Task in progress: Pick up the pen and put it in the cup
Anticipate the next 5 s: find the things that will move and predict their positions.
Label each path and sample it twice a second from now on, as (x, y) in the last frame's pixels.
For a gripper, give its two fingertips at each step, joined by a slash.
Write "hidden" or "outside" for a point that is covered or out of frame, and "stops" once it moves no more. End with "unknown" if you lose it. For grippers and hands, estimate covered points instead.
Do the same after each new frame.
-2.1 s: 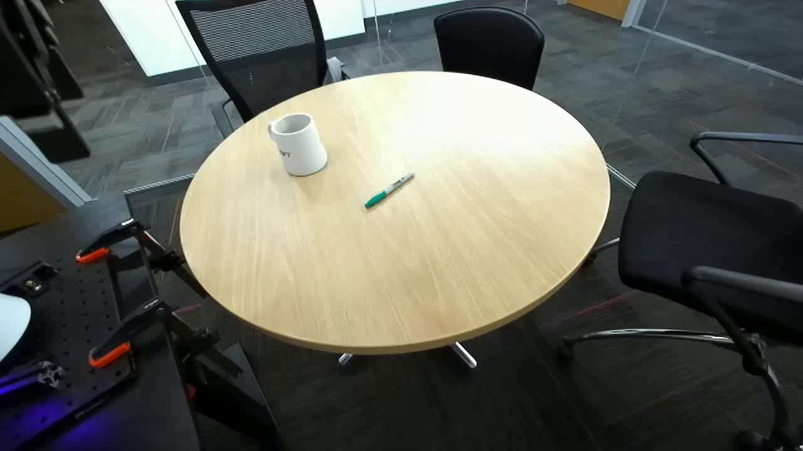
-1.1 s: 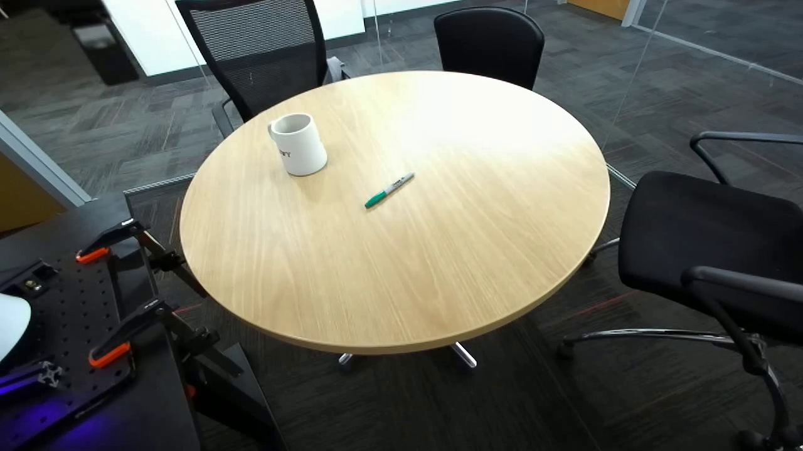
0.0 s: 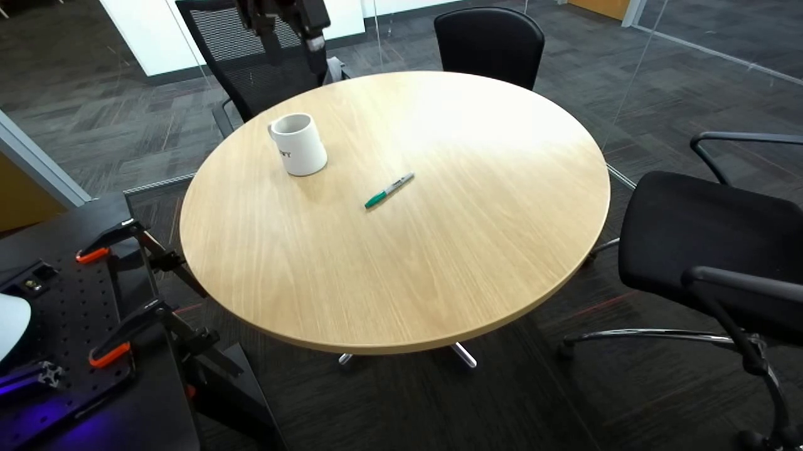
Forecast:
gripper: (319, 70)/(280, 65) (344, 108)/(307, 100) (353, 142)/(317, 129) (357, 147)/(320, 134) (371, 148)/(334, 135) (397, 163)/(363, 149) (413, 178)/(379, 163) (421, 186)/(389, 170) (419, 188)/(400, 179) (414, 185)/(409, 182) (411, 167)/(407, 165)

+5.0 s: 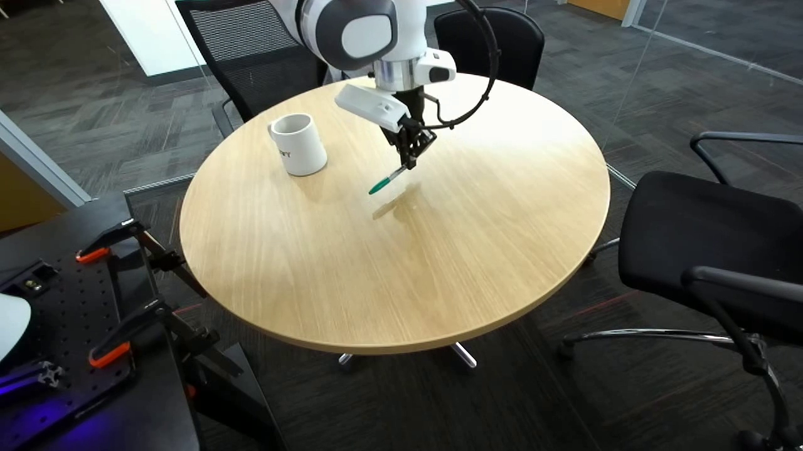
green-capped marker pen: (390, 177) (378, 131) (351, 89) (348, 94) (348, 100) (348, 96) (351, 90) (325, 74) (300, 58) (290, 61) (284, 68)
gripper: (411, 167)/(407, 165) (403, 121)/(398, 119) (379, 80)/(373, 79) (365, 81)/(359, 80) (363, 86)/(357, 85) (354, 78)/(347, 77) (345, 68)/(339, 69) (324, 52)/(318, 54) (284, 31)/(279, 34) (279, 34)/(273, 37) (275, 47)/(269, 49)

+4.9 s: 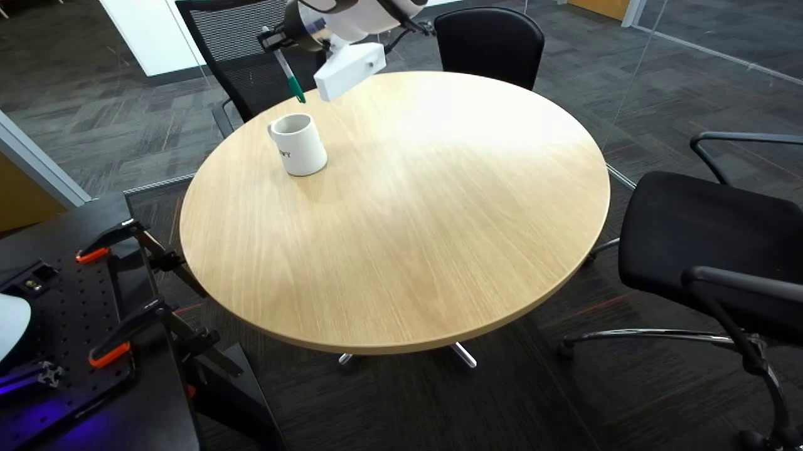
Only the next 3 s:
green-capped marker pen: (285, 66) (282, 77) (278, 84) (285, 108) (296, 147) stops
gripper: (275, 45)/(270, 48) (273, 56)/(268, 58) (269, 63)/(264, 65) (276, 70)/(262, 76) (289, 61)/(256, 75) (287, 26)/(251, 43) outside/(241, 17)

